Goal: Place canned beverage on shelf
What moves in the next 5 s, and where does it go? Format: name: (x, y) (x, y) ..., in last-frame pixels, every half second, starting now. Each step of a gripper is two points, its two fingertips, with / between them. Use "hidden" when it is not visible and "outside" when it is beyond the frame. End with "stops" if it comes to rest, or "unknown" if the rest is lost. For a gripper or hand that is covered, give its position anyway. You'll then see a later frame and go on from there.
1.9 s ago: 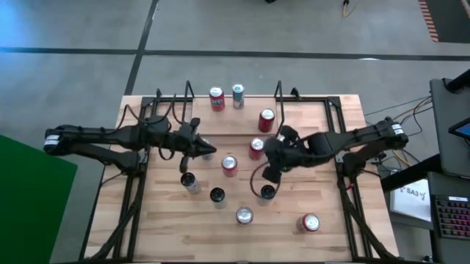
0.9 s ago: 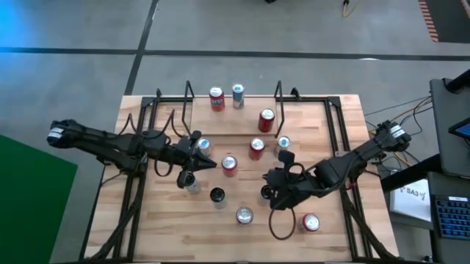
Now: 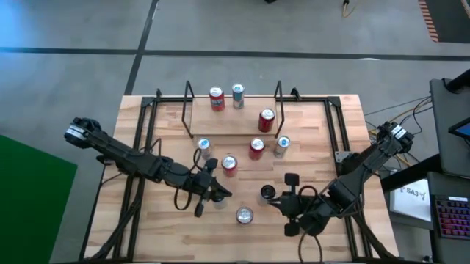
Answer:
clear bottle with black lid: (266, 196) (266, 196) (266, 196) (266, 196) (266, 196) (266, 196) (266, 196) (266, 196) (265, 195) (263, 191) (256, 180)
robot's left gripper: (231, 196)/(231, 196) (230, 206)/(230, 206) (228, 205)/(228, 205) (225, 190)/(225, 190) (225, 190)/(225, 190) (225, 190)/(225, 190) (226, 191)/(226, 191) (226, 192)/(226, 192) (227, 192)/(227, 192) (228, 185)/(227, 192) (235, 170)/(235, 184)
robot's right gripper: (268, 203)/(268, 203) (264, 210)/(264, 210) (263, 193)/(263, 193) (262, 192)/(262, 192) (262, 196)/(266, 186) (267, 198)/(274, 179) (267, 198)/(274, 178) (266, 204)/(272, 184) (262, 200)/(268, 185) (262, 196)/(267, 183) (255, 184)/(260, 170)

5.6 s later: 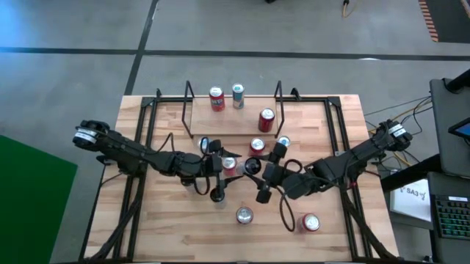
clear bottle with black lid: (248, 166) (243, 157) (242, 152) (227, 170) (212, 188) (216, 166) (221, 145) (225, 123) (224, 122) (225, 121) (235, 127)
robot's left gripper: (241, 156)/(243, 175) (243, 152)/(245, 170) (244, 148)/(245, 161) (230, 178)/(220, 188) (221, 189)/(208, 198) (234, 145)/(234, 158) (220, 123)/(228, 134) (221, 118)/(230, 128) (221, 117)/(231, 127) (220, 116)/(232, 129) (227, 126)/(235, 144)
robot's right gripper: (245, 170)/(250, 157) (240, 158)/(246, 145) (237, 150)/(248, 131) (241, 170)/(242, 146) (239, 183)/(236, 159) (243, 155)/(250, 133) (238, 145)/(249, 125) (230, 130)/(241, 111) (218, 126)/(228, 107) (218, 120)/(225, 108) (231, 117)/(236, 104)

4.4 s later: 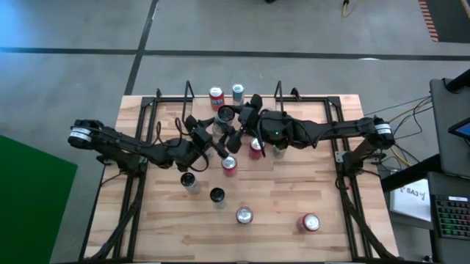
clear bottle with black lid: (223, 120) (231, 122) (253, 146) (245, 167) (240, 168) (237, 162) (233, 150) (232, 145) (232, 142) stops
robot's left gripper: (220, 116)/(231, 127) (225, 122)/(235, 138) (228, 154)/(225, 174) (237, 158)/(234, 177) (243, 164)/(238, 183) (243, 165)/(240, 179) (234, 140)/(238, 153) (233, 137)/(237, 150) stops
robot's right gripper: (218, 119)/(225, 108) (226, 118)/(232, 105) (249, 154)/(245, 140) (243, 174)/(236, 160) (238, 176)/(231, 162) (237, 175)/(229, 160) (237, 153)/(236, 133) (238, 146)/(240, 127) (238, 145)/(240, 126) (237, 147)/(239, 128) (229, 147)/(231, 130)

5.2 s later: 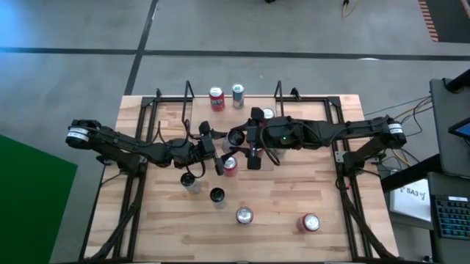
clear bottle with black lid: (234, 142) (232, 131) (230, 120) (220, 112) (207, 109) (202, 106) (199, 109) (198, 111) stops
robot's left gripper: (234, 133)/(239, 148) (228, 129)/(234, 147) (205, 121)/(211, 140) (190, 117)/(197, 135) (185, 115)/(193, 133) (179, 110)/(189, 127) stops
robot's right gripper: (230, 145)/(231, 131) (232, 137)/(234, 124) (230, 119)/(232, 106) (215, 111)/(217, 99) (203, 107)/(204, 96) (196, 105)/(198, 94) (194, 106)/(197, 96) (194, 108)/(196, 98) (194, 108)/(196, 98) stops

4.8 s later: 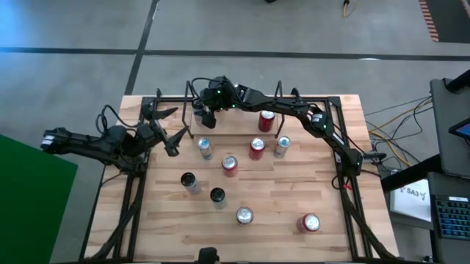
robot's left gripper: (178, 109)/(188, 125) (178, 109)/(189, 126) (178, 109)/(189, 126) (180, 110)/(189, 127) (188, 113)/(197, 130) (201, 121)/(208, 137) (200, 120)/(206, 134) (198, 124)/(198, 125) (199, 120)/(199, 120) (197, 114)/(197, 114) (196, 112)/(196, 112)
robot's right gripper: (195, 111)/(197, 100) (196, 113)/(198, 101) (195, 113)/(198, 100) (195, 111)/(198, 97) (205, 102)/(208, 87) (224, 111)/(227, 94) (238, 130)/(241, 113) (245, 132)/(247, 119) (246, 126)/(246, 125) stops

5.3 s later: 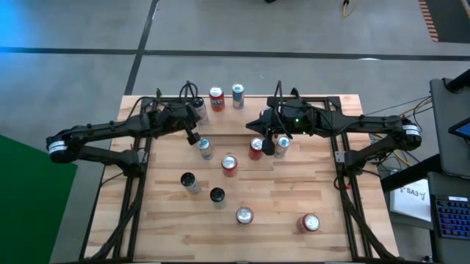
clear bottle with black lid: (200, 111) (200, 110) (200, 109) (199, 107) (199, 106) (199, 105) (198, 104) stops
robot's left gripper: (200, 119)/(200, 119) (199, 112)/(199, 112) (197, 108)/(197, 108) (197, 106)/(197, 106) (192, 104)/(192, 104) (196, 108)/(196, 108) (199, 109)/(199, 109) (200, 104)/(200, 104) (201, 99)/(201, 99) (201, 98)/(201, 98) (201, 105)/(201, 105)

